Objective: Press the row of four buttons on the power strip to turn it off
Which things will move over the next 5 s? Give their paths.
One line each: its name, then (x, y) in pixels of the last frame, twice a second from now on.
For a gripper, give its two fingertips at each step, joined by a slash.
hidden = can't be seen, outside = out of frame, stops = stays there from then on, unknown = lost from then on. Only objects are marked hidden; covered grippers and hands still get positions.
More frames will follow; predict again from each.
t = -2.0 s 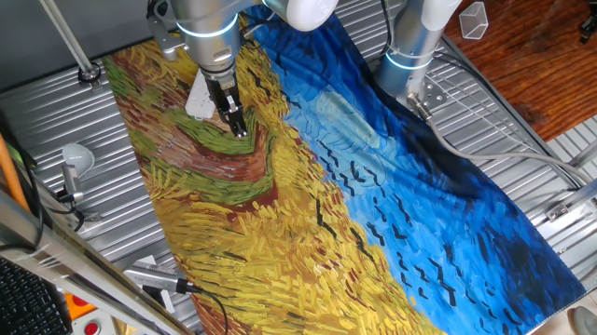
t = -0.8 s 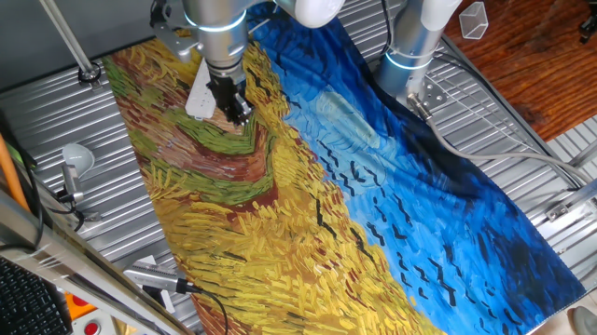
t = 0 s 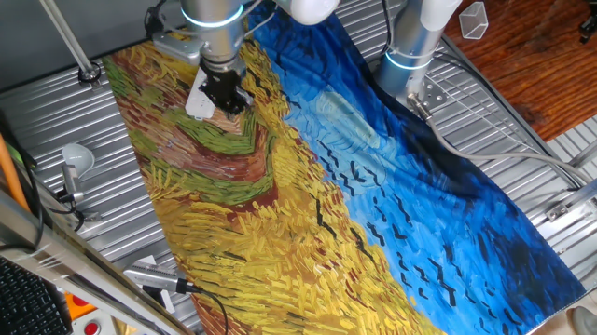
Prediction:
black two-finger gripper: (230, 118)/(234, 120) (218, 104)/(222, 105) (212, 96)/(215, 97) (211, 95)/(215, 96) (210, 90)/(216, 91) (204, 72)/(222, 74) (200, 59)/(227, 61) (202, 56)/(229, 59) (202, 64)/(229, 67) (201, 66)/(229, 68) (201, 61)/(229, 63)

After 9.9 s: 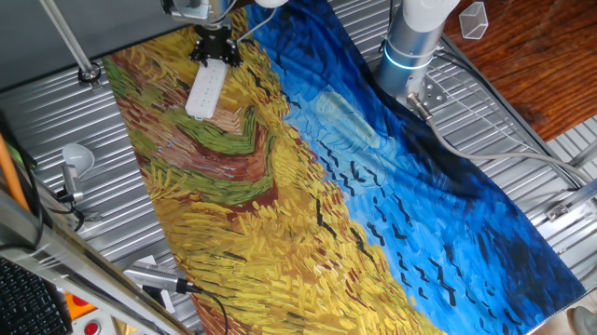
black two-finger gripper: (205, 66)/(230, 71) (202, 61)/(228, 65) (200, 66)/(227, 68) (198, 72)/(225, 75) (198, 75)/(225, 78) stops

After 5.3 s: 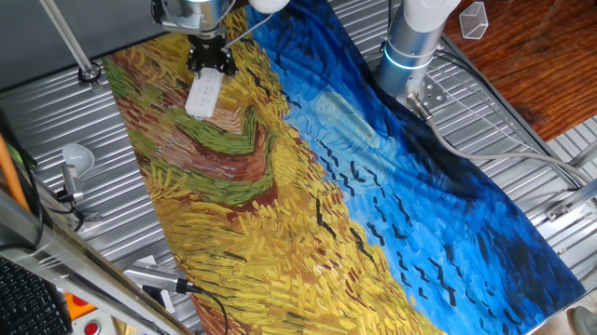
black two-finger gripper: (198, 78)/(225, 81) (197, 79)/(224, 82) (196, 86)/(223, 88) (195, 87)/(223, 90) (195, 88)/(223, 92) (195, 88)/(223, 91) (195, 87)/(222, 90) (192, 89)/(220, 93) (190, 94)/(219, 97) (189, 99)/(218, 102) (190, 101)/(218, 104)

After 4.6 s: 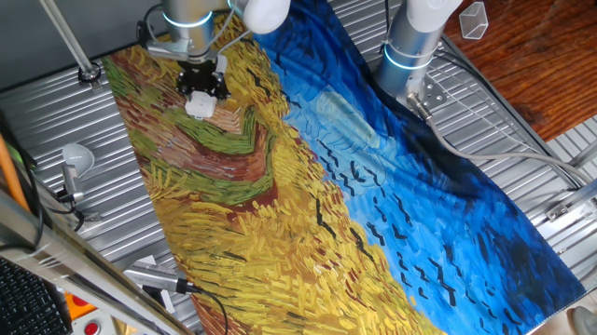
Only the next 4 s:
black two-finger gripper: (189, 100)/(217, 103) (191, 101)/(219, 104) (192, 101)/(220, 105) (193, 101)/(221, 105) (194, 101)/(222, 105) (192, 98)/(220, 101) (194, 85)/(222, 88) (200, 70)/(228, 73) (202, 70)/(225, 73)

